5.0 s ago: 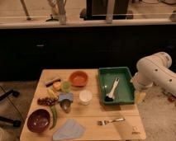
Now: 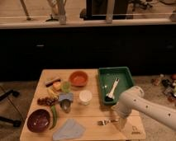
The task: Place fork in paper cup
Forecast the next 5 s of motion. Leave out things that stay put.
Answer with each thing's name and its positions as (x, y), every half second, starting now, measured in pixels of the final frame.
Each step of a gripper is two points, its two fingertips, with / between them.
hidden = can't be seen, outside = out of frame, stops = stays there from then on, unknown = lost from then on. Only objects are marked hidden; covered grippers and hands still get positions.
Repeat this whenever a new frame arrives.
robot's right gripper: (119, 127)/(111, 109) (119, 128)/(110, 110) (118, 129)/(110, 111) (118, 130)/(110, 112) (118, 130)/(110, 112) (118, 130)/(110, 112) (118, 130)/(110, 112) stops

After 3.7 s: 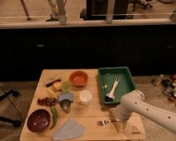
robot's right gripper: (119, 131)/(110, 112) (119, 131)/(110, 113) (119, 131)/(110, 113) (119, 132)/(109, 114) (118, 132)/(108, 113) (117, 132)/(107, 113) (115, 128)/(109, 118) (113, 123)/(112, 122) (113, 123)/(112, 122) (113, 123)/(113, 121) (113, 121)/(112, 120)

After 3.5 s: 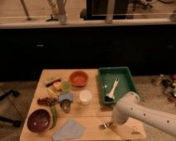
metal fork: (112, 123) (112, 123) (113, 124) (112, 122) (109, 119) (104, 113) (98, 107) (93, 101) (90, 95) (88, 94) (86, 94)
robot's right gripper: (113, 123)/(112, 122) (113, 123)/(112, 122) (113, 123)/(113, 121) (113, 121)/(112, 120) (110, 118)/(109, 117) (105, 113)/(105, 111) (100, 106)/(99, 105) (92, 101)/(92, 100) (88, 96)/(87, 95) (86, 94)/(85, 93) (85, 94)/(84, 93)

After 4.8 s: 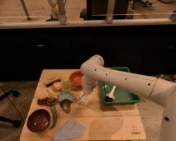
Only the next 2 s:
robot's right gripper: (85, 94)/(85, 93) (85, 93)/(85, 92) (86, 93)/(86, 92) (89, 97)/(84, 90) (92, 100)/(82, 86)

